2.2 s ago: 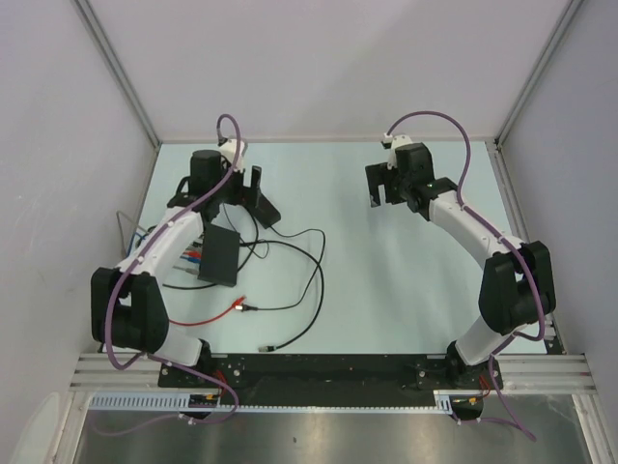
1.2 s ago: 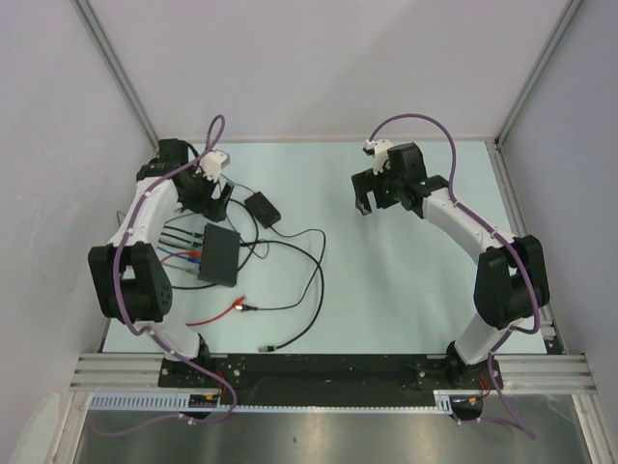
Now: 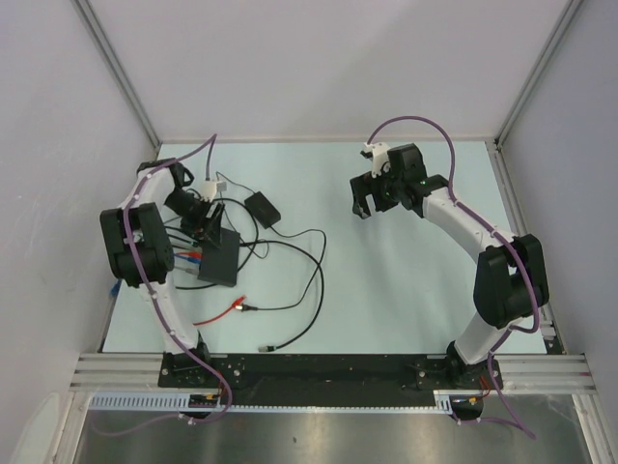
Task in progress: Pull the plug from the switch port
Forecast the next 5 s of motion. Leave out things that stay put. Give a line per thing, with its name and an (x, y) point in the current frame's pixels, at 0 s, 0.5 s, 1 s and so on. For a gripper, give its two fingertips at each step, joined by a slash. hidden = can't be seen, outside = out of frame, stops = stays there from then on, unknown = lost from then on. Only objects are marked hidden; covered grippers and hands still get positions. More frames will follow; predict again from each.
black network switch: (219, 255) (242, 259) (269, 260) (292, 251) stops
thin black power cord with plug: (243, 232) (254, 230) (266, 227) (280, 223) stops
red network cable: (193, 290) (208, 296) (228, 301) (253, 298) stops
blue network cable: (154, 257) (165, 262) (178, 265) (199, 259) stops
grey network cable: (151, 247) (163, 257) (179, 265) (195, 261) stops
black network cable: (208, 242) (213, 247) (219, 251) (228, 254) stops
long black network cable: (253, 275) (256, 275) (261, 274) (270, 269) stops
robot's left gripper: (207, 244)/(221, 246) (233, 255)/(238, 252) (264, 247)/(268, 243) (281, 239)/(288, 229) (255, 213)/(271, 207) (270, 225)/(270, 225) (290, 246)/(290, 246) (285, 232)/(292, 233) (253, 227)/(264, 226) (253, 223)/(266, 221) (260, 217)/(269, 216)
robot's right gripper: (354, 210)/(378, 198) (354, 212)/(378, 199) (355, 215)/(379, 201) (353, 208)/(377, 194) (328, 202)/(330, 200) (327, 225)/(327, 225) (332, 228)/(332, 228) (329, 210)/(341, 202) (297, 214)/(297, 214) (293, 241)/(293, 241) (298, 227)/(306, 215)

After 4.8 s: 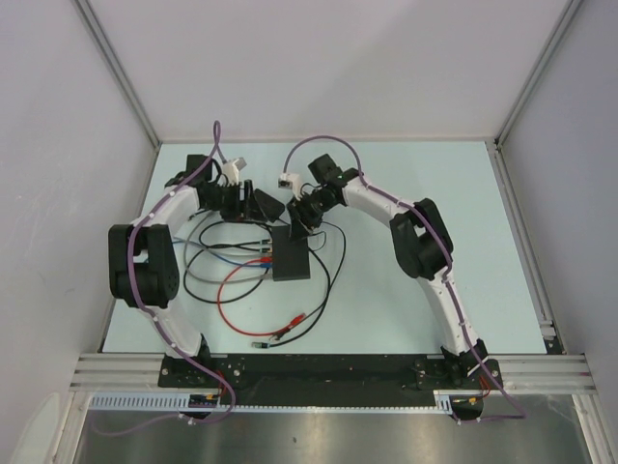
robot's left gripper: (254, 221)/(267, 219) (287, 230)/(287, 230) (290, 238)/(290, 238) stops
robot's right gripper: (291, 240)/(295, 234) (323, 221)/(326, 217) (316, 228)/(319, 220) (309, 216)/(312, 205) (308, 236)/(309, 221) (309, 236)/(309, 224) (309, 237)/(309, 227) (308, 237)/(307, 227) (310, 242)/(308, 230) (312, 243)/(310, 228) (309, 238)/(307, 228)

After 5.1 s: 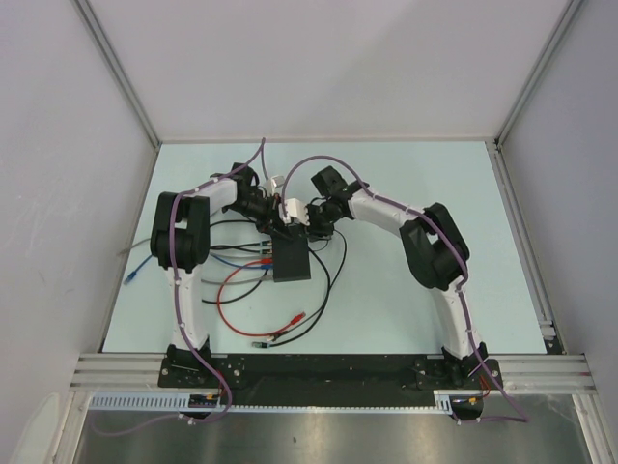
thin black power cord with plug: (282, 223) (282, 223) (282, 223) (282, 223) (282, 223) (282, 223) (282, 223) (282, 223) (283, 223) (288, 223) (298, 217)
robot's right gripper: (310, 240)/(308, 231) (310, 241)/(309, 235) (310, 239)/(309, 238) (310, 240)/(310, 239) (310, 240)/(309, 240) (311, 239)/(311, 238) (311, 238)/(311, 238) (311, 239)/(311, 238) (312, 238)/(311, 237) (330, 229)/(330, 228) (334, 213)/(334, 212)

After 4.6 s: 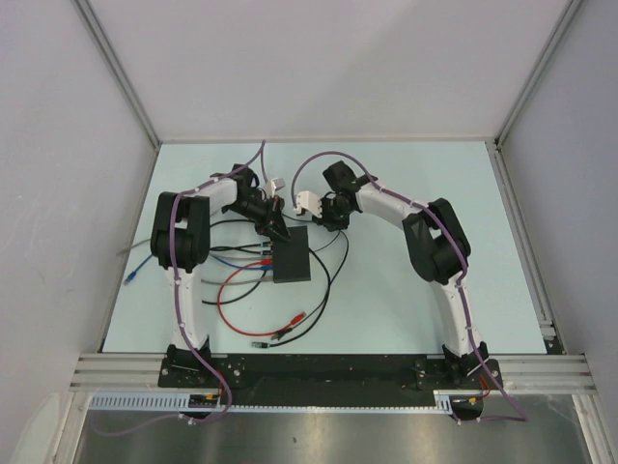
thin black power cord with plug: (290, 222) (302, 215) (308, 212) stops
robot's left gripper: (291, 241)/(291, 241) (285, 227)/(289, 226) (269, 221)/(276, 220) (258, 230)/(265, 229) (253, 238)/(256, 238) (270, 265)/(270, 265) (291, 261)/(292, 261) (264, 223)/(271, 224) (264, 228)/(271, 227) (267, 235)/(272, 234) (270, 243)/(275, 241)
robot's right gripper: (330, 229)/(330, 228) (347, 198)/(347, 197) (380, 196)/(396, 178) (320, 186)/(337, 169) (323, 224)/(331, 214) (321, 234)/(329, 223) (321, 234)/(330, 223) (310, 216)/(310, 216) (305, 241)/(305, 241) stops

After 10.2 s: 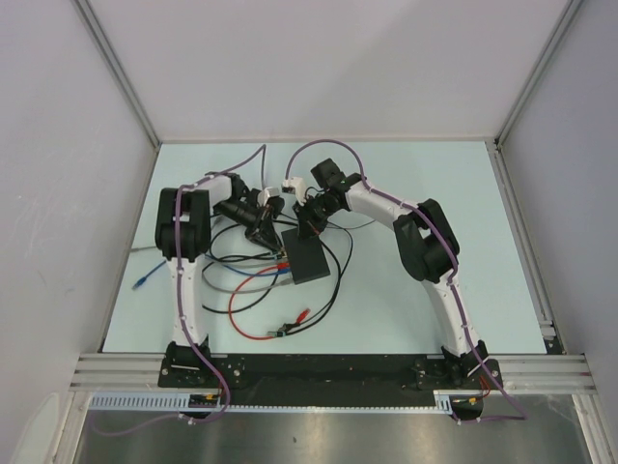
robot's left gripper: (279, 250)/(280, 249) (264, 236)/(265, 236) (235, 213)/(241, 216) (241, 193)/(253, 197) (263, 210)/(269, 211) (273, 242)/(276, 241) (276, 250)/(280, 248) (282, 254)/(285, 253) stops

